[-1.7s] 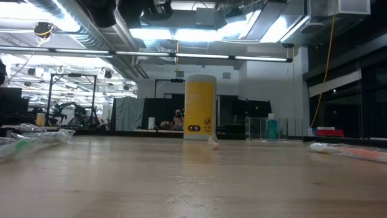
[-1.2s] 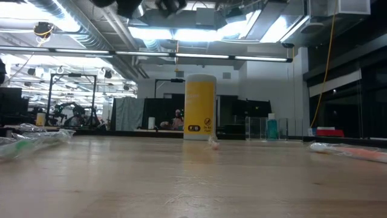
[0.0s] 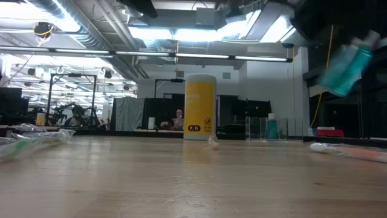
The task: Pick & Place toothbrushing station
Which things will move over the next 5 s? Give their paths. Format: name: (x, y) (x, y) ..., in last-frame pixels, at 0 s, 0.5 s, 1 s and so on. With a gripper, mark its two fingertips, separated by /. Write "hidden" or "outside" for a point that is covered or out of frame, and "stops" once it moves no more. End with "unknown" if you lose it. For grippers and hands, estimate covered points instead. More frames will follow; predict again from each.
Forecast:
teal mouthwash bottle with white cap: (351, 65) (319, 81) (312, 95) (311, 108) (301, 123) (298, 122) (298, 119) (293, 124) (283, 133) (274, 143) (274, 143)
robot's left gripper: (155, 17)/(155, 17) (150, 3)/(150, 3) outside outside outside outside outside outside outside outside outside
robot's right gripper: (364, 38)/(370, 45) (342, 71)/(342, 74) (291, 82)/(295, 84) (300, 77)/(304, 81) (307, 104)/(311, 107) (305, 92)/(308, 94) (304, 98)/(308, 100) (297, 100)/(302, 101) (300, 98)/(302, 100) (244, 113)/(247, 116) (246, 122)/(251, 125)

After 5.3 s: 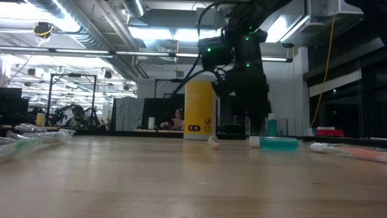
teal mouthwash bottle with white cap: (274, 143) (274, 143) (274, 143) (274, 143) (274, 143) (273, 143) (274, 118) (275, 93) (274, 77) (273, 82) (276, 93)
robot's right gripper: (257, 129)/(258, 130) (250, 133)/(252, 134) (261, 143)/(263, 143) (249, 144)/(252, 144) (251, 144)/(253, 143) (254, 145)/(255, 144) (232, 95)/(237, 95) (264, 88)/(271, 89) (273, 61)/(279, 61) (269, 74)/(275, 74) (278, 87)/(284, 88)

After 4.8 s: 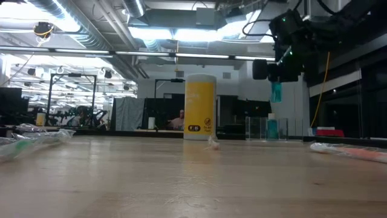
teal mouthwash bottle with white cap: (276, 88) (275, 99) (275, 108) (275, 116) (275, 121) (275, 122) (275, 123) (275, 124) (277, 125) stops
robot's right gripper: (273, 82)/(278, 82) (272, 92)/(278, 92) (271, 100)/(277, 100) (270, 107)/(275, 108) (274, 111)/(280, 112) (272, 111)/(278, 111) (271, 111)/(278, 111) (269, 111)/(278, 112) (270, 110)/(278, 111) (270, 99)/(278, 100) (263, 49)/(270, 51)

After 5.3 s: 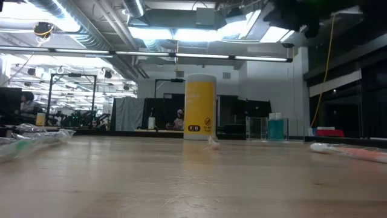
plastic-wrapped orange toothbrush: (352, 152) (352, 152) (352, 152) (352, 152) (352, 152) (345, 149) (335, 143) (274, 131) (245, 125) stops
robot's left gripper: outside (85, 30)/(86, 30) outside outside outside outside outside outside outside outside outside
robot's right gripper: (263, 20)/(269, 25) (300, 34)/(306, 42) (316, 87)/(328, 92) (299, 129)/(313, 132) (303, 141)/(317, 142) (312, 147)/(326, 148) (291, 133)/(291, 134) (274, 48)/(274, 48) (271, 44)/(271, 44) (253, 81)/(259, 83) (219, 93)/(229, 100)

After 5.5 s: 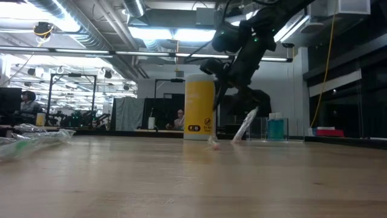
plastic-wrapped pale orange toothbrush: (213, 142) (213, 142) (214, 143) (214, 143) (213, 142) (211, 122) (256, 56) (281, 62) (294, 67) (286, 74) (283, 82)
robot's right gripper: (214, 110)/(224, 116) (209, 122)/(220, 127) (209, 129)/(220, 134) (207, 136)/(217, 141) (206, 135)/(211, 138) (195, 110)/(195, 110) (242, 31)/(242, 31) (299, 23)/(299, 23) (288, 37)/(288, 37) (281, 52)/(281, 52) (278, 59)/(278, 59)

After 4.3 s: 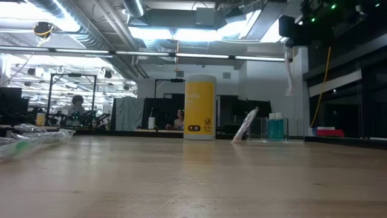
plastic-wrapped pale orange toothbrush: (289, 70) (283, 79) (284, 88) (287, 97) (288, 106) (289, 115) (288, 118) (287, 120) stops
robot's right gripper: (286, 45)/(286, 45) (279, 57)/(279, 57) (280, 67)/(280, 67) (284, 74)/(284, 74) (282, 83)/(282, 83) (281, 91)/(281, 91) (281, 91)/(283, 91) (280, 86)/(285, 87) (270, 74)/(272, 79) (348, 60)/(346, 72) outside

